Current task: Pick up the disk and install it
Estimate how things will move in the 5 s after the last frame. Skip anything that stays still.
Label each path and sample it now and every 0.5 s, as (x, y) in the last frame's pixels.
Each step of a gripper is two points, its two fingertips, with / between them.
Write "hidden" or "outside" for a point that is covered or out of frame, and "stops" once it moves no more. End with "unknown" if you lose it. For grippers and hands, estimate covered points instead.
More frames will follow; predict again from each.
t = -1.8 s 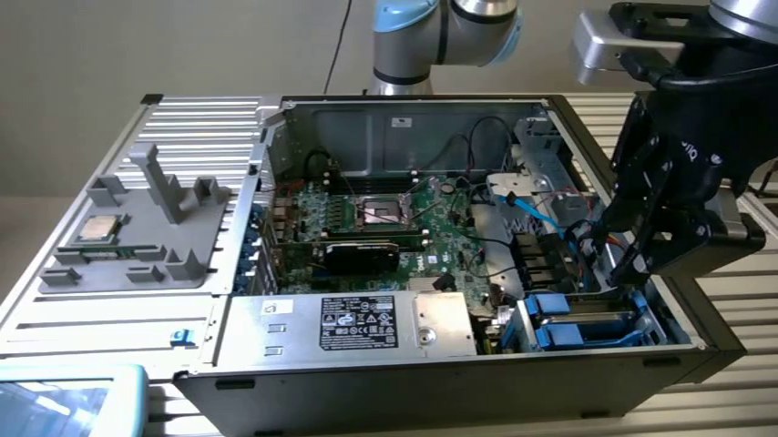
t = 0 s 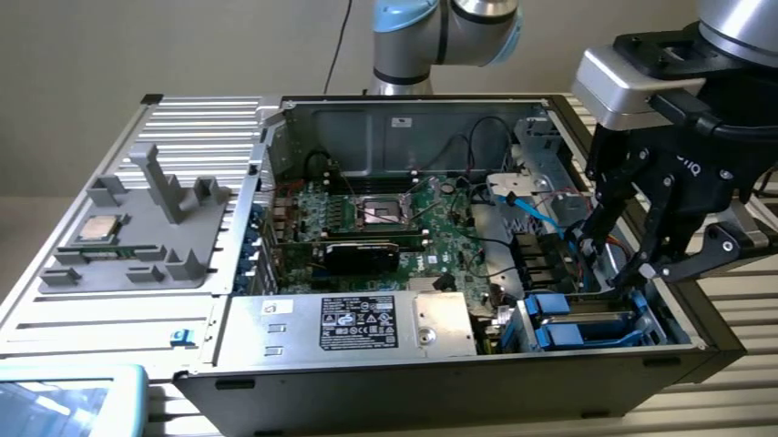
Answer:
gripper: (598, 233)/(630, 278) (593, 233)/(626, 278) (590, 236)/(622, 279) (598, 249)/(624, 286) (602, 254)/(628, 292) (613, 255)/(640, 293) (617, 256)/(643, 294) (615, 261)/(641, 299) (616, 262)/(641, 300) (613, 268)/(638, 305) (610, 272)/(634, 309)

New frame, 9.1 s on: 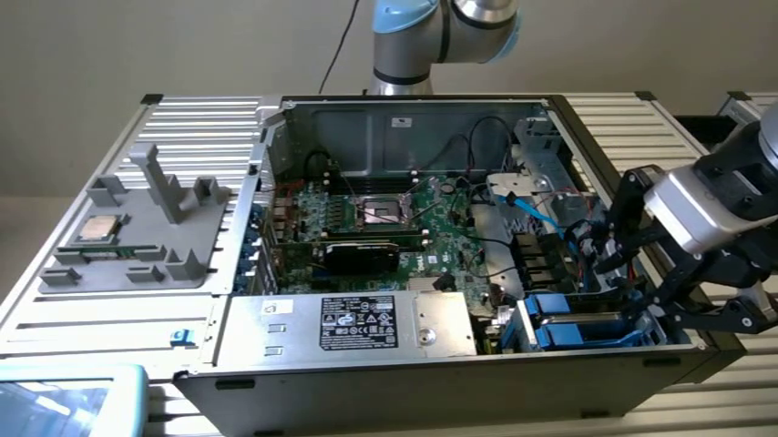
gripper: (610, 269)/(635, 305) (611, 271)/(636, 308) (612, 274)/(634, 306) (614, 276)/(632, 303) (617, 281)/(627, 297) (619, 282)/(624, 289) (618, 277)/(622, 283) (616, 276)/(620, 283) (616, 280)/(621, 287) (619, 287)/(624, 293) (623, 293)/(629, 299)

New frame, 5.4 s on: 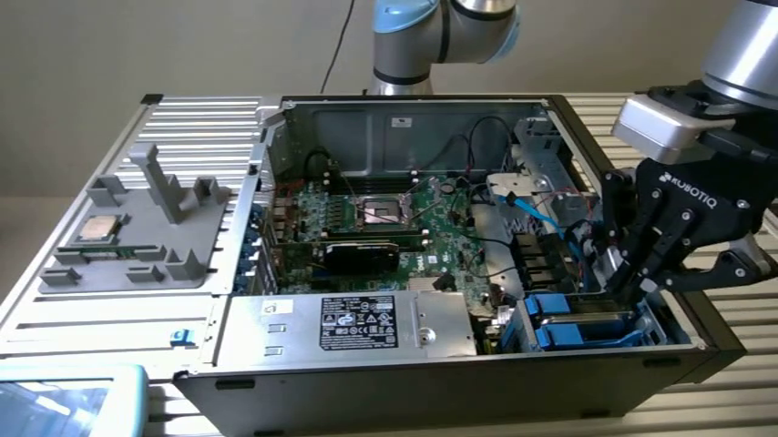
black drive cable connector: (611, 293) (610, 292) (608, 292) (606, 292) (604, 291) (602, 291) (601, 290) (601, 290) (598, 289) (595, 288) (591, 286)
gripper: (623, 290)/(629, 295) (627, 293)/(634, 298) (630, 293)/(637, 298) (621, 285)/(628, 290) (611, 282)/(617, 287) (608, 281)/(614, 286) (607, 281)/(613, 286) stops

